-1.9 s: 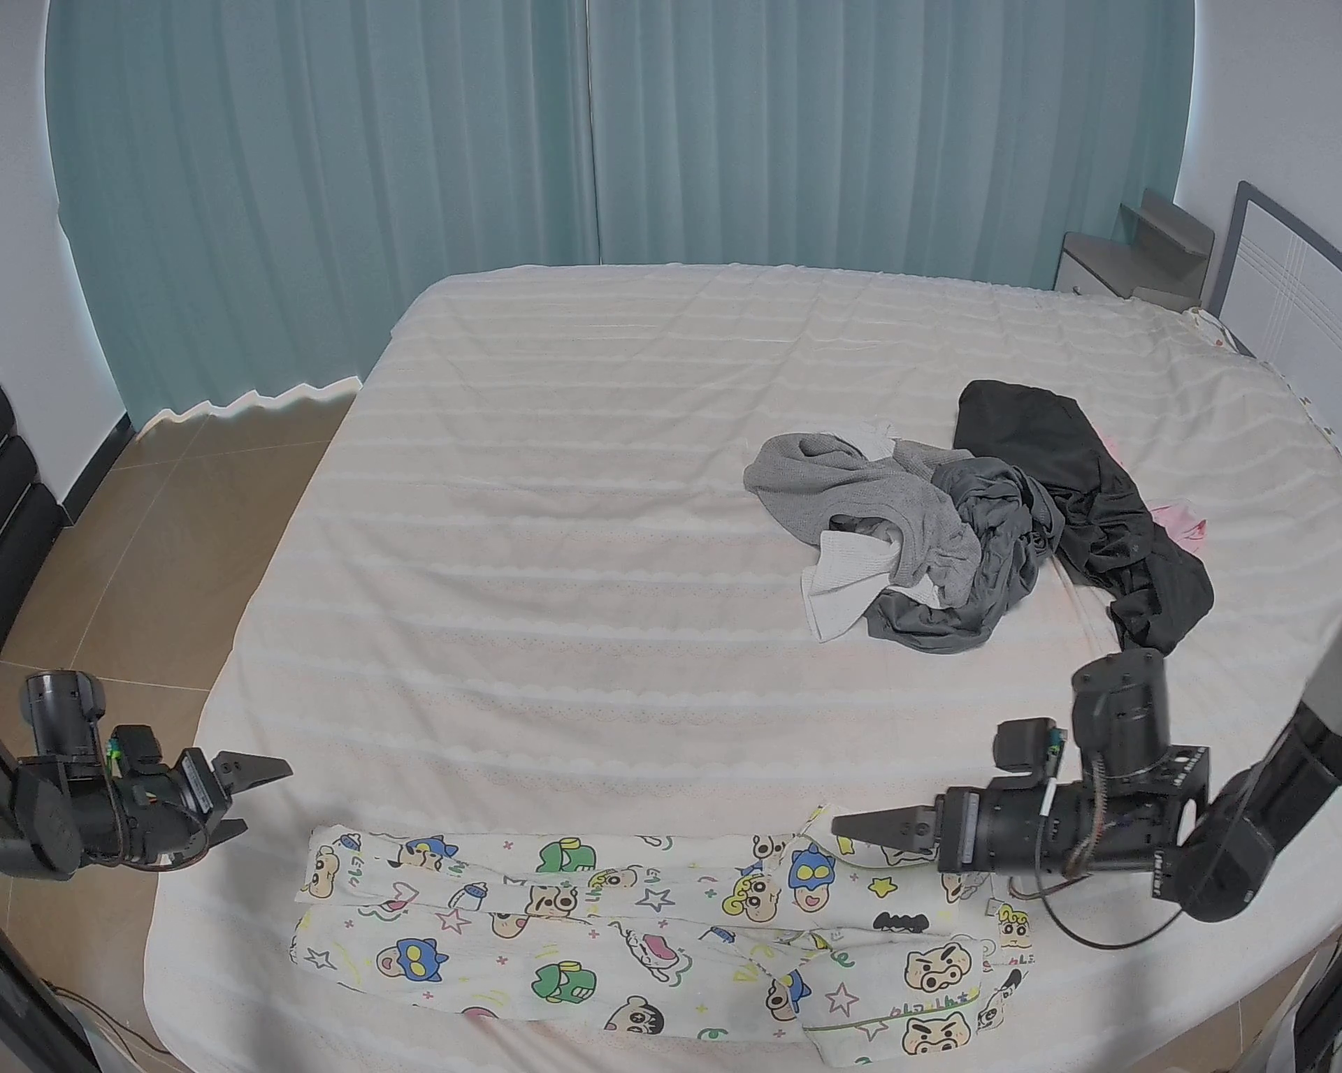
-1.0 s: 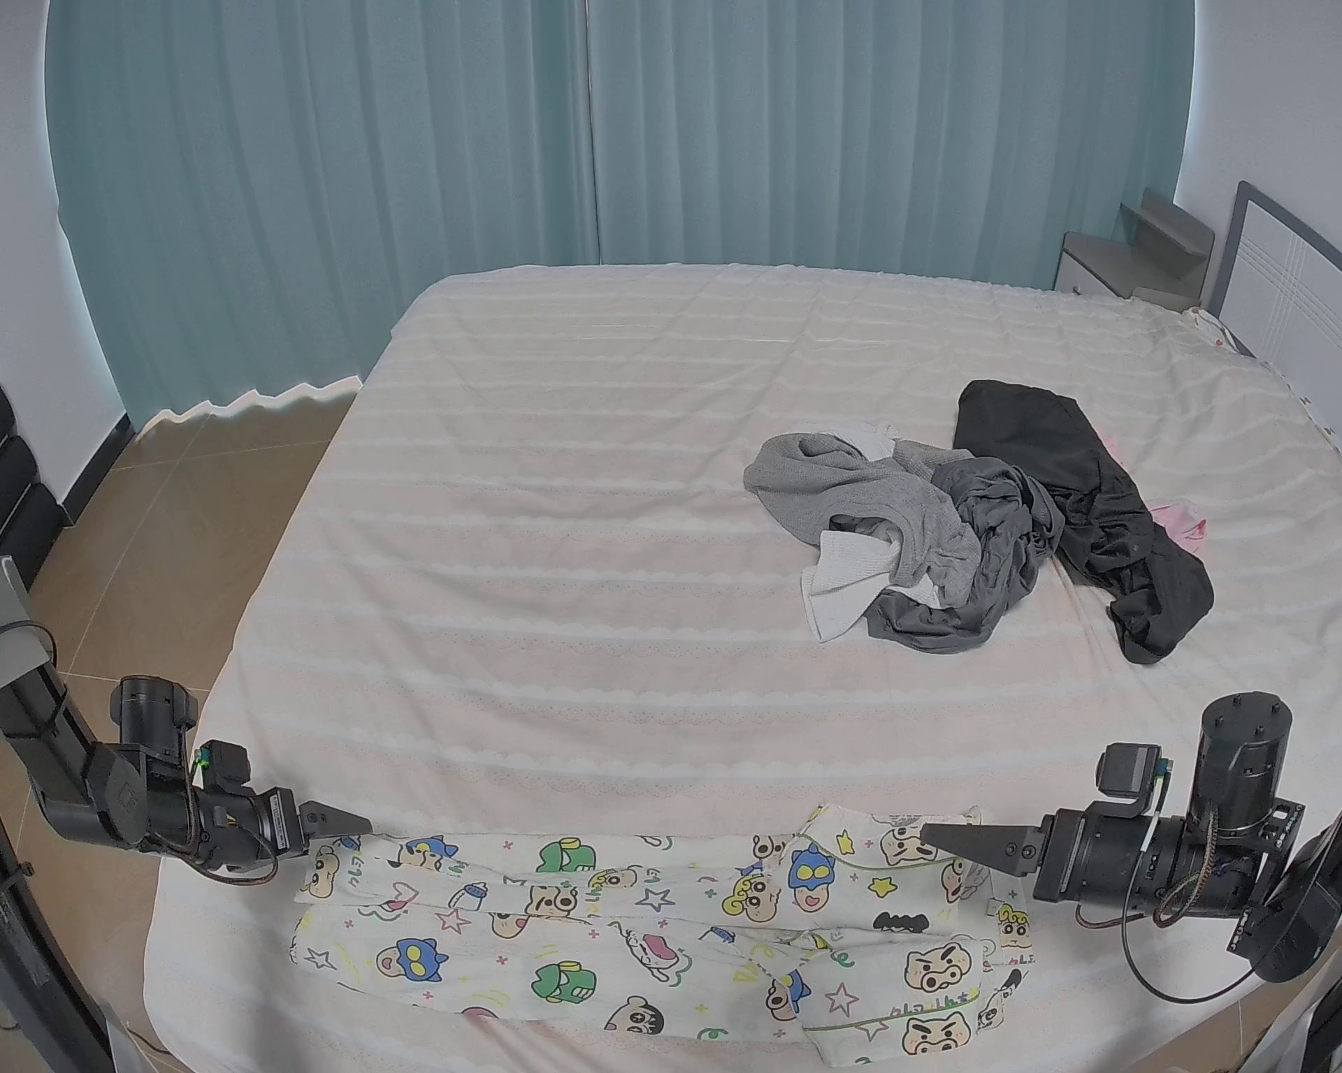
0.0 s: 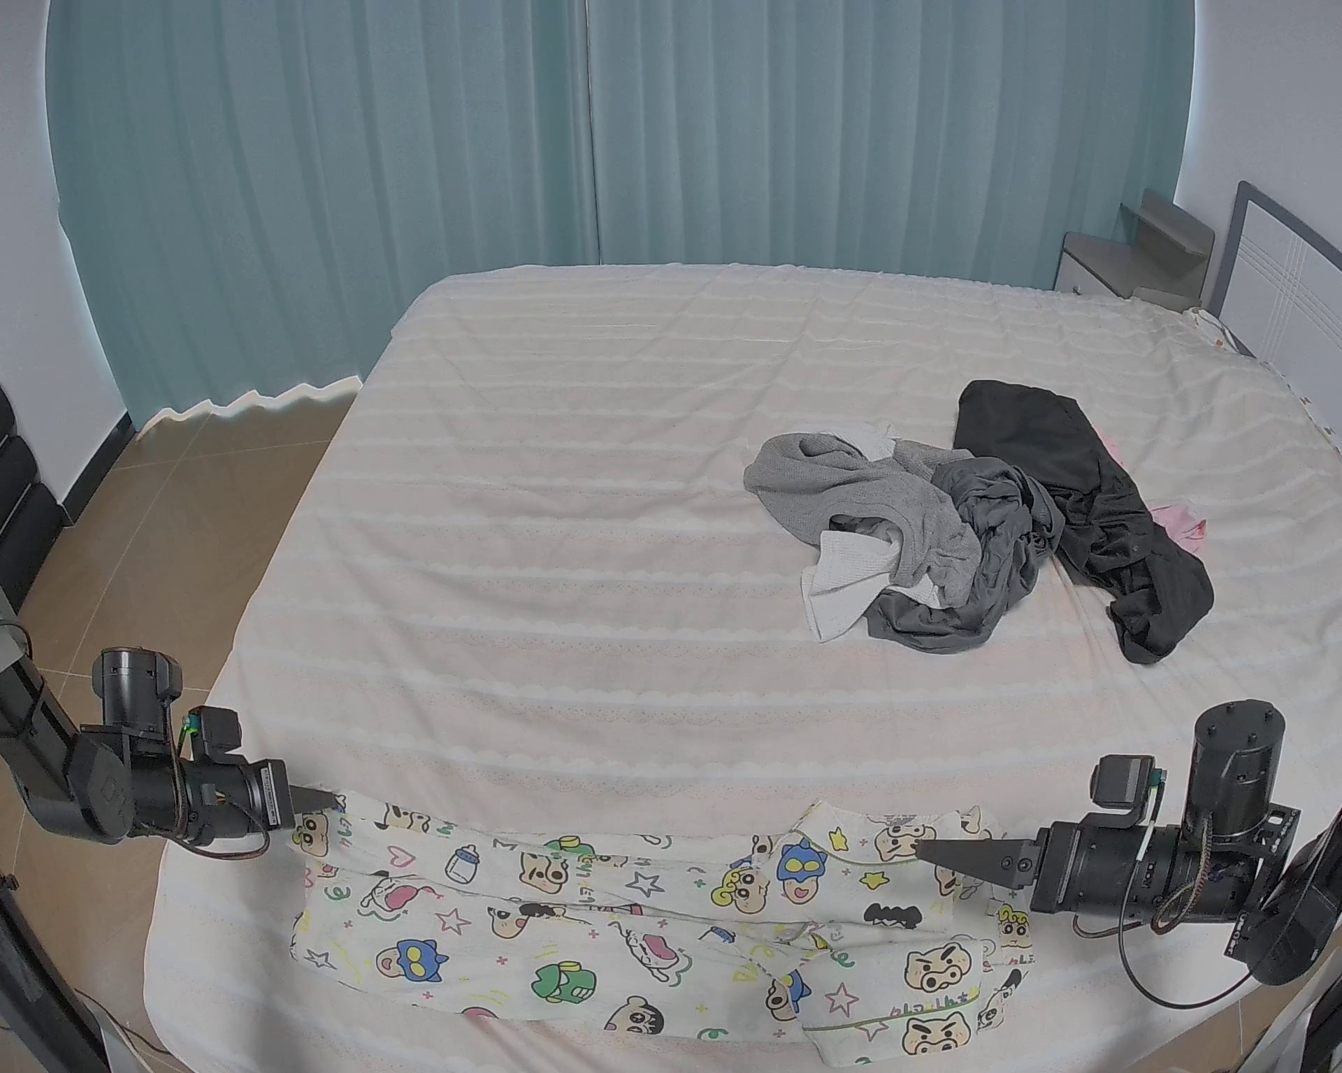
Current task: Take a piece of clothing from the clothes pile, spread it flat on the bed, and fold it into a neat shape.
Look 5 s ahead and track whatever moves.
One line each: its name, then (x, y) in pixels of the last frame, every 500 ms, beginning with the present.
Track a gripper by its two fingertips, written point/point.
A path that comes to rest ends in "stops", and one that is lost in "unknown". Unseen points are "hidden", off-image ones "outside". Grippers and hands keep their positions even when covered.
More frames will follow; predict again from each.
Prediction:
robot's left gripper: (328, 800)/(332, 800) (331, 778)/(334, 777) (325, 822)/(328, 822) (286, 855)/(348, 862) (304, 795)/(366, 782) (328, 872)/(405, 867) (305, 869)/(380, 860) (264, 849)/(338, 856) (312, 892)/(384, 907) (345, 895)/(415, 901) (371, 907)/(376, 907)
robot's right gripper: (922, 847)/(973, 852) (921, 854)/(972, 858) (918, 867)/(967, 870) (899, 840)/(948, 856) (823, 829)/(880, 855) (829, 884)/(890, 907) (859, 885)/(918, 904) (935, 815)/(983, 841) (986, 780)/(1023, 805) stops

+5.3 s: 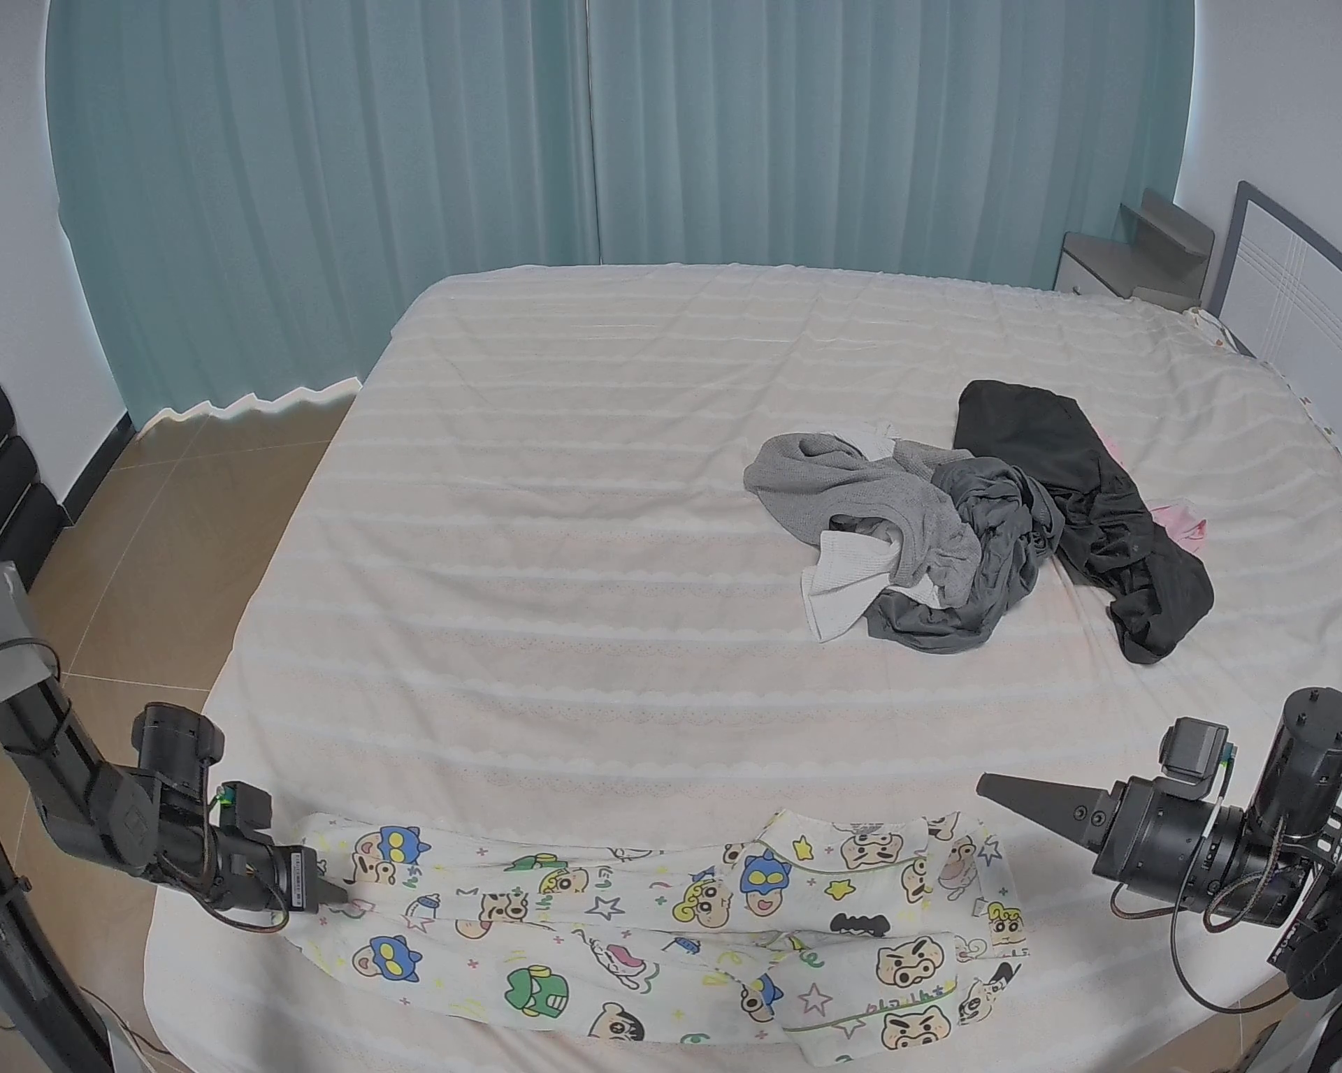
white cartoon-print garment: (661, 933) (578, 917) (487, 892) (472, 885) (510, 892) (548, 899) (568, 906) (573, 906) (578, 898) (584, 862) (601, 833)
robot's left gripper: (338, 896)/(343, 896) (252, 835)/(256, 834) (143, 772)/(146, 770) (171, 754)/(174, 752) (312, 800)/(317, 800) (476, 826)/(484, 826) (594, 857)/(602, 857) (542, 858)/(663, 855) (450, 874)/(565, 868) (397, 895)/(495, 877) (393, 891)/(477, 871)
robot's right gripper: (985, 784)/(1018, 804) (984, 784)/(1018, 804) (983, 785)/(1017, 806) (982, 786)/(1016, 807) (982, 785)/(1016, 806) (982, 786)/(1016, 807) (980, 788)/(1015, 808) (979, 789)/(1014, 809) (964, 806)/(1001, 823) (908, 838)/(956, 847) (804, 810)/(872, 827)

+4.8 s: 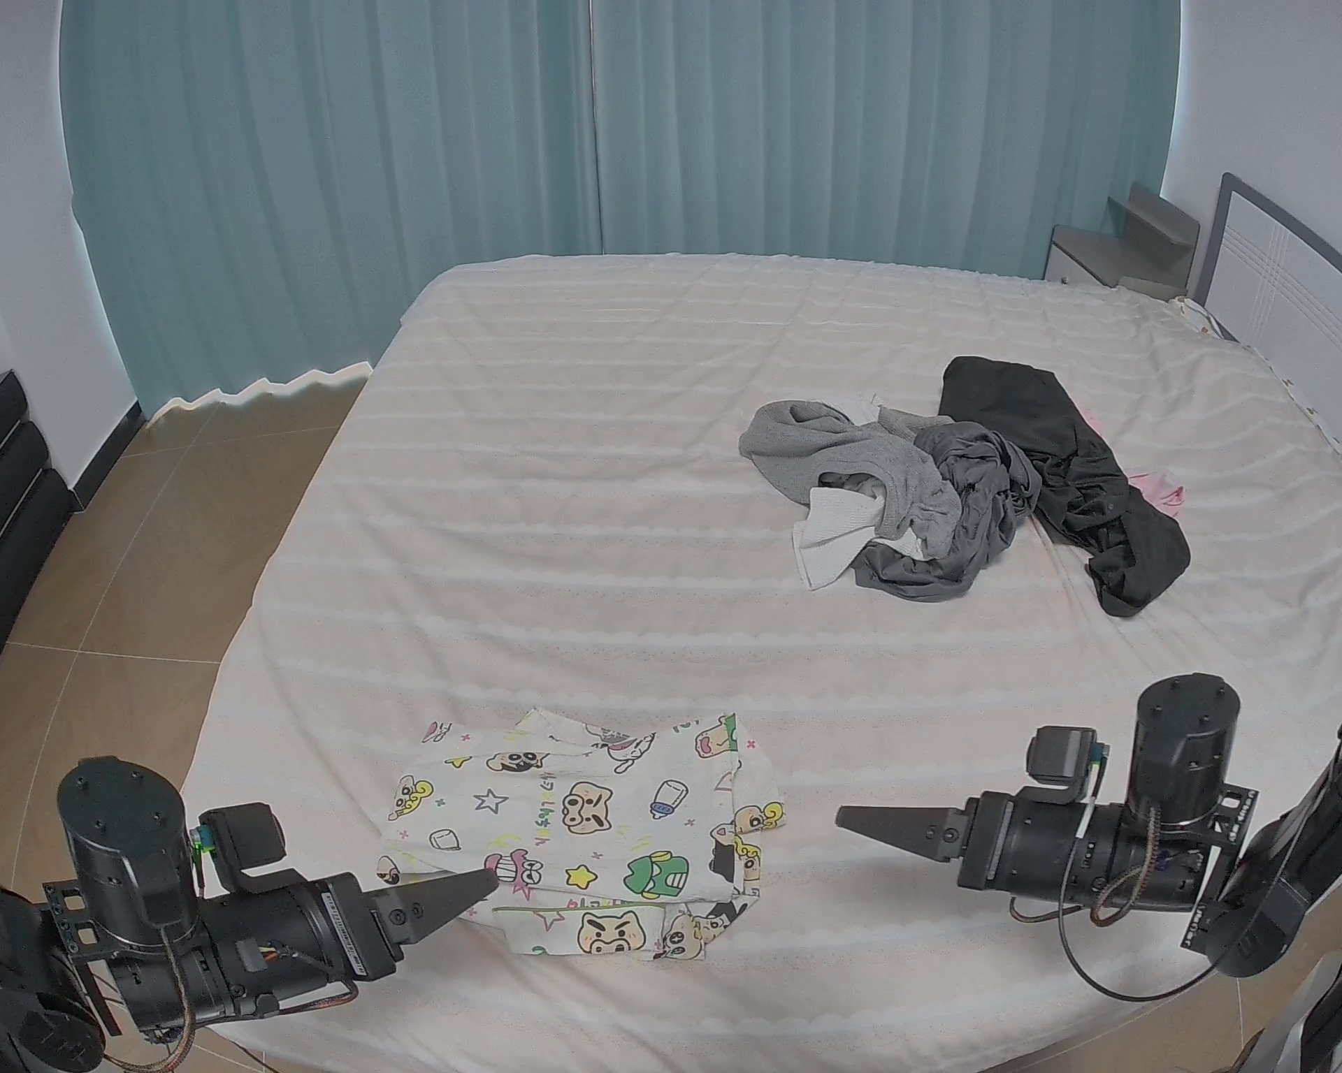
white cartoon-print garment: (587, 832) (621, 834) (655, 845) (675, 851) stops
robot's right gripper: (845, 814)/(905, 828) (775, 821)/(848, 835) (770, 867)/(850, 868) (763, 867)/(842, 867) (754, 886)/(834, 881) (805, 897)/(808, 896) (841, 914)/(844, 913) (864, 932)/(867, 931) (828, 928)/(901, 911) (812, 787)/(882, 795) (782, 755)/(852, 770)

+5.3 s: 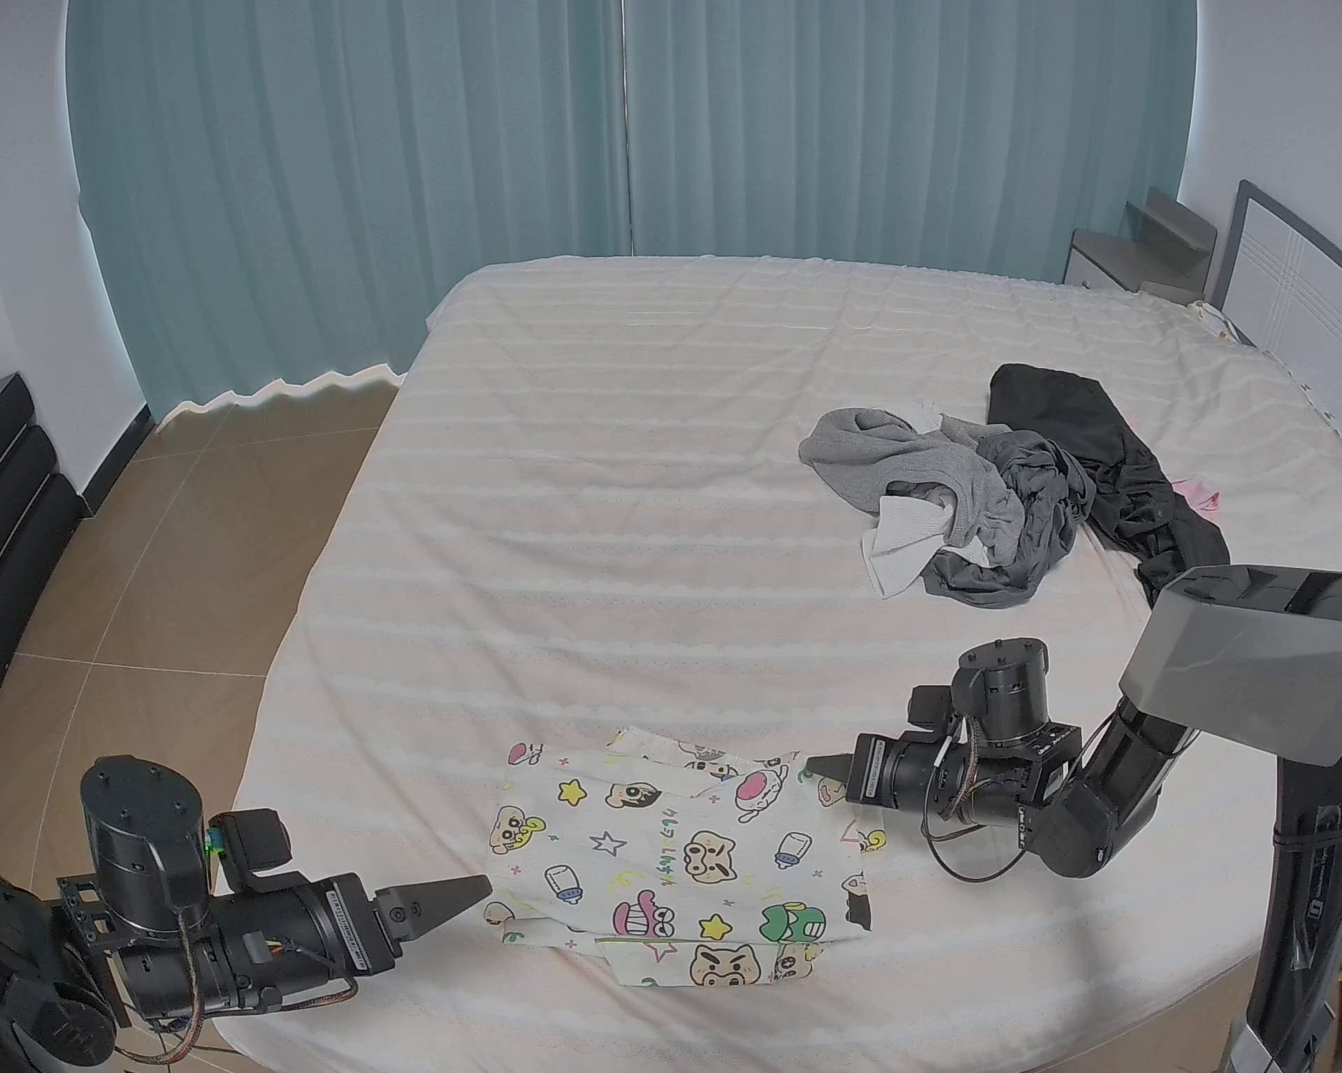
robot's left gripper: (398, 905)/(483, 885) (398, 904)/(483, 883) (398, 904)/(483, 883) (392, 887)/(476, 861) (391, 846)/(481, 823) (412, 833)/(488, 836) (438, 830)/(511, 833) (487, 833)/(562, 828) (519, 847)/(585, 841) (541, 841)/(546, 840) (557, 811)/(563, 810)
robot's right gripper: (811, 763)/(822, 765) (841, 727)/(844, 728) (842, 741)/(876, 750) (853, 772)/(921, 788) (865, 807)/(933, 819) (857, 831)/(927, 840) (833, 849)/(905, 855) (788, 853)/(865, 859) (754, 846)/(823, 851) (787, 842)/(792, 843) (797, 827)/(802, 828)

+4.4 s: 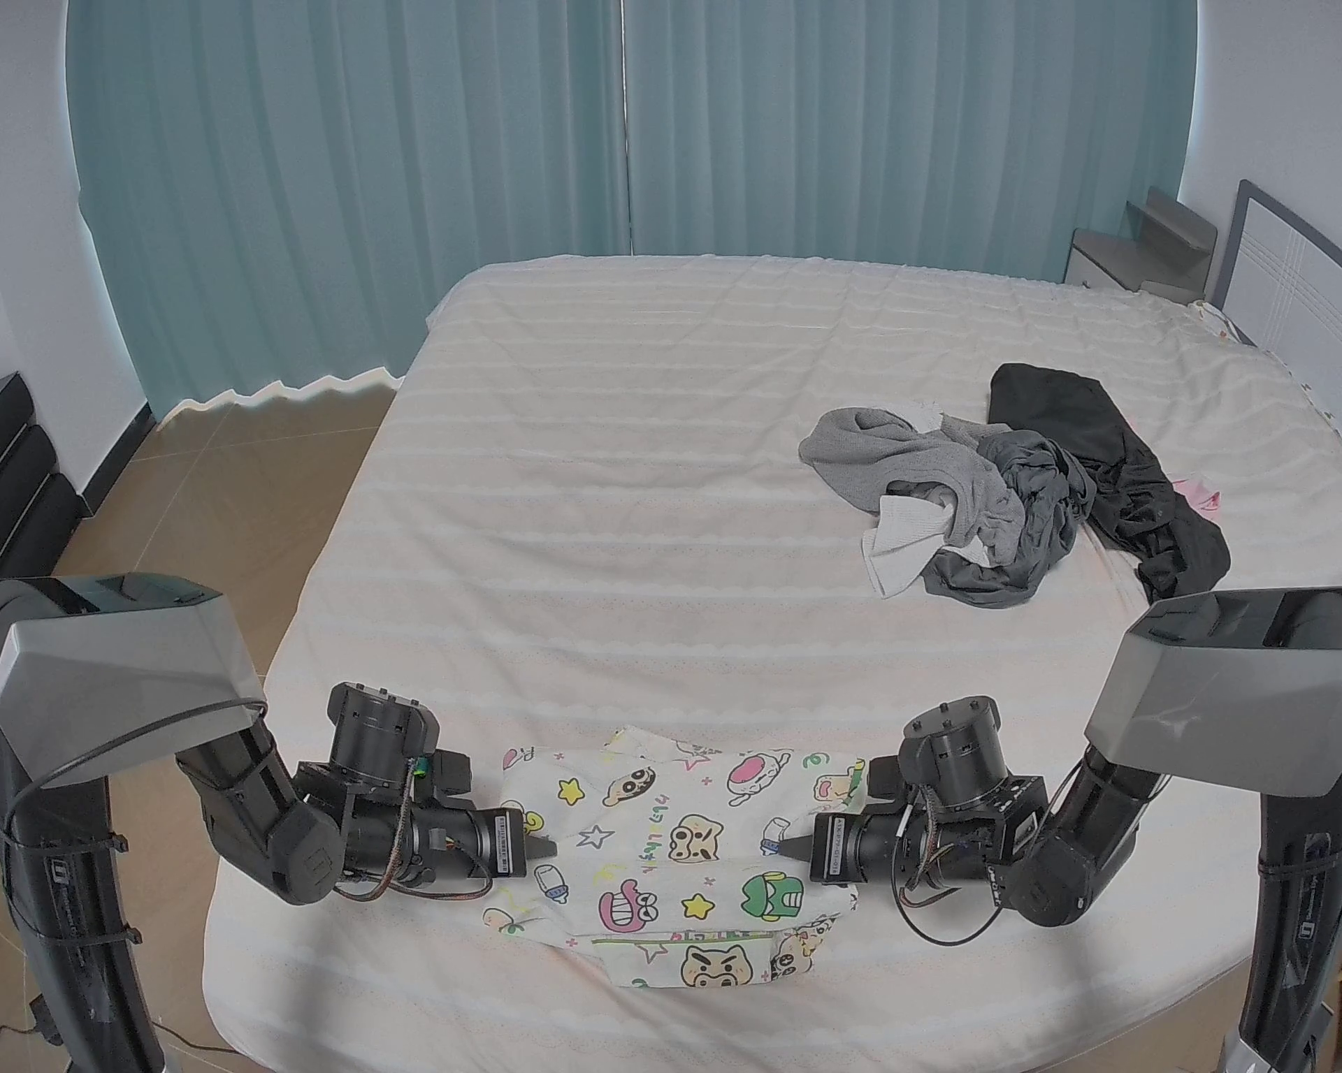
white cartoon-print garment: (677, 855) (683, 848) (691, 842) (711, 839) (730, 839) (731, 852) (728, 862) (723, 871) (717, 879) stops
robot's left gripper: (543, 846)/(548, 845) (556, 814)/(562, 813) (566, 811)/(573, 810) (601, 811)/(607, 810) (611, 815)/(617, 814) (609, 821)/(616, 820) (592, 844)/(599, 843) (564, 878)/(608, 872) (509, 916)/(606, 909) (454, 869)/(552, 859) (257, 761)/(349, 744)
robot's right gripper: (785, 845)/(789, 845) (797, 828)/(801, 829) (801, 818)/(805, 819) (825, 811)/(829, 812) (839, 801)/(843, 802) (843, 811)/(847, 812) (841, 848)/(846, 848) (826, 878)/(860, 878) (826, 922)/(909, 912) (880, 888)/(965, 881) (1058, 800)/(1136, 795)

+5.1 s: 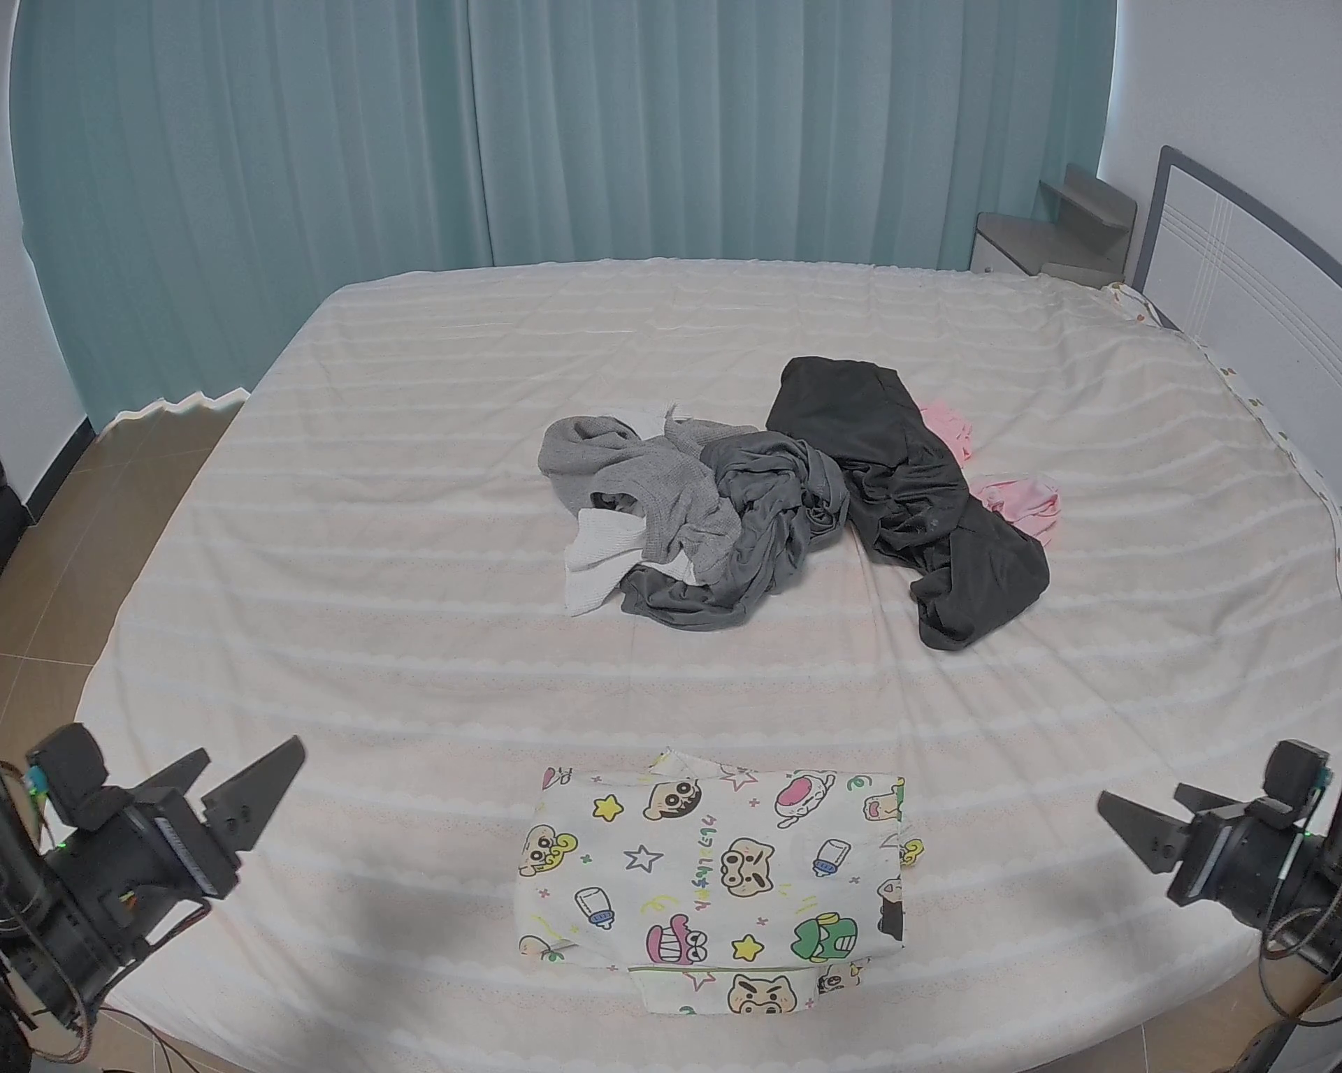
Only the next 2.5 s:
robot's left gripper: (208, 759)/(298, 746) outside/(56, 797) (18, 880)/(105, 905) (67, 898)/(163, 949) stops
robot's right gripper: (1100, 799)/(1174, 793) (1278, 821)/(1337, 806) (1273, 887)/(1339, 849) (1285, 882)/outside (1306, 871)/outside (1270, 896)/(1341, 856)

